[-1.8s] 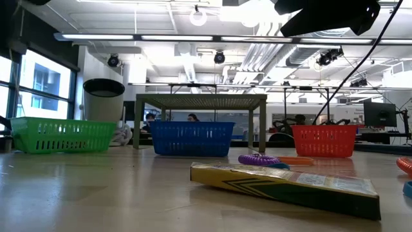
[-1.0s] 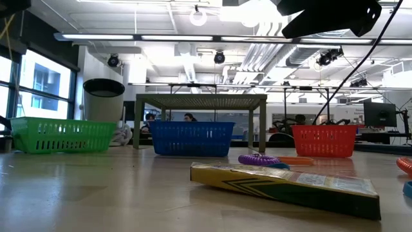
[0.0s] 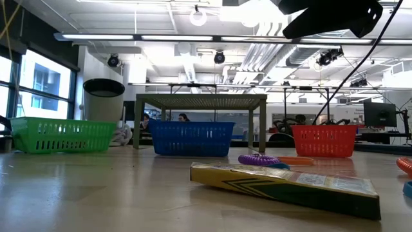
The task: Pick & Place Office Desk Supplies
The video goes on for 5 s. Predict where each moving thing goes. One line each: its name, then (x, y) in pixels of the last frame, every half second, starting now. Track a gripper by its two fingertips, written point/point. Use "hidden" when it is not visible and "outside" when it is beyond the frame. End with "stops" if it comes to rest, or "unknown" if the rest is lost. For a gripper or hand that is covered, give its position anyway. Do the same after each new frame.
orange rubber band: hidden hidden hidden hidden hidden hidden hidden hidden (224, 21) (232, 18) (259, 23)
robot's left gripper: outside outside outside outside outside outside outside (125, 68)/(125, 68) (216, 1)/(216, 1) (227, 10)/(227, 10) (247, 19)/(247, 19)
robot's right gripper: (283, 13)/(286, 35) (283, 13)/(286, 35) (284, 13)/(287, 35) (284, 14)/(287, 36) (284, 14)/(287, 35) (283, 12)/(286, 35) (282, 13)/(287, 37) (277, 16)/(284, 40) outside/(282, 31) outside/(277, 19) outside/(273, 21)

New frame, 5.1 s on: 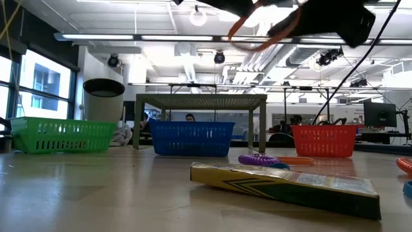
orange rubber band: (264, 24) (260, 29) (257, 34) (257, 39) (279, 49) (299, 69) (338, 82) (394, 88) (393, 59) (349, 53) (330, 88)
robot's left gripper: (249, 17)/(249, 17) (248, 18)/(248, 18) (248, 18)/(248, 18) (247, 18)/(247, 18) (244, 21)/(253, 12) (231, 8)/outside (148, 30)/(142, 24) (97, 84)/(84, 81) (43, 89)/(17, 89) (72, 53)/(42, 44) (116, 54)/(95, 40)
robot's right gripper: (263, 4)/(270, 33) (243, 8)/(250, 37) (248, 25)/(249, 26) (249, 25)/(249, 26) (252, 29)/(252, 29) (266, 45)/(266, 45) (314, 62)/(314, 62) (372, 83)/(372, 83) (375, 59)/(375, 59) (324, 45)/(324, 45) (312, 83)/(312, 83)

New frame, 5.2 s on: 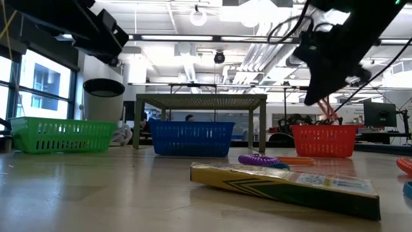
orange rubber band: (327, 110) (311, 120) hidden hidden hidden hidden hidden hidden hidden hidden hidden
robot's left gripper: (118, 49)/(96, 32) (113, 52)/(85, 34) (114, 54)/(86, 35) (114, 53)/(87, 33) stops
robot's right gripper: (307, 103)/(307, 103) (307, 109)/(311, 109) (303, 98)/(317, 100) (341, 56)/(346, 74) outside (344, 23)/(313, 33) outside outside/(355, 15) outside/(382, 97) outside/(407, 140) outside/(406, 172)

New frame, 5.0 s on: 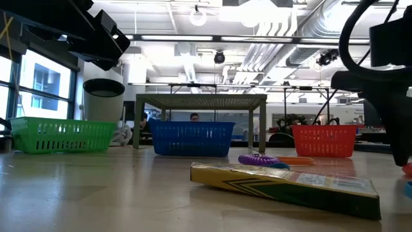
orange spiral keychain: (409, 169) hidden (384, 134) (310, 85) (242, 47) (228, 47) (221, 45) (190, 36) (158, 28) (123, 30) (77, 73)
robot's left gripper: (116, 52)/(90, 32) (116, 52)/(90, 32) (136, 44)/(110, 22) (198, 13)/(183, 1) (213, 19)/(205, 7) (221, 29)/(217, 17) (221, 28)/(219, 22) (217, 30)/(217, 30) (197, 51)/(197, 51) (133, 28)/(133, 28) (88, 70)/(88, 70)
robot's right gripper: outside/(406, 172) outside (391, 152)/(389, 151) (289, 58)/(288, 58) (231, 48)/(231, 48) (215, 43)/(215, 43) (217, 46)/(217, 46) (221, 49)/(221, 51) (236, 47)/(235, 62) (251, 34)/(247, 57) (244, 40)/(242, 61)

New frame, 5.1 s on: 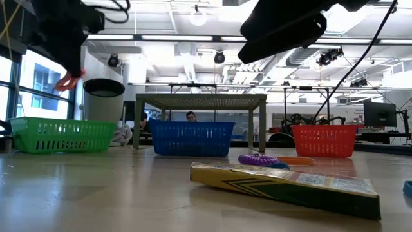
orange spiral keychain: (68, 81) (62, 100) (70, 125) (74, 136) (74, 136) (74, 136) (74, 136) (74, 136) (74, 136) hidden hidden
robot's left gripper: (78, 75)/(79, 75) (73, 94)/(73, 94) (70, 103)/(72, 105) (64, 95)/(64, 95) (116, 63)/(105, 60) (152, 108)/(137, 114) (149, 117)/(126, 123) (198, 135)/(156, 145) (203, 117)/(158, 114) (195, 164)/(153, 167) (211, 175)/(169, 197)
robot's right gripper: (243, 40)/(242, 61) (246, 41)/(243, 62) (246, 43)/(244, 63) (265, 63)/(259, 77) (299, 76)/(287, 87) stops

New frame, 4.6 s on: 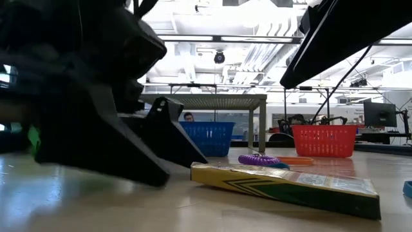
yellow and green crayon box: (286, 188) (292, 188) (298, 188) (297, 185) (274, 176) (260, 130) (255, 60) (248, 3) (238, 1) hidden hidden
blue rubber band: (270, 169) (273, 169) (275, 170) (278, 170) hidden hidden hidden (256, 31) (253, 26) hidden hidden
robot's left gripper: (198, 168)/(161, 182) (213, 175)/(170, 196) (235, 177)/(199, 197) (240, 178)/(219, 192) (230, 176)/(217, 184) (201, 117)/(192, 119) (201, 54)/(200, 36) outside outside outside outside
robot's right gripper: (298, 76)/(285, 87) (298, 76)/(286, 87) (298, 77)/(285, 87) (298, 77)/(286, 87) (299, 78)/(286, 88) (300, 79)/(287, 88) (300, 80)/(287, 89) (275, 76)/(278, 84) (310, 80)/(298, 98) (380, 71)/(356, 85) outside/(342, 18)

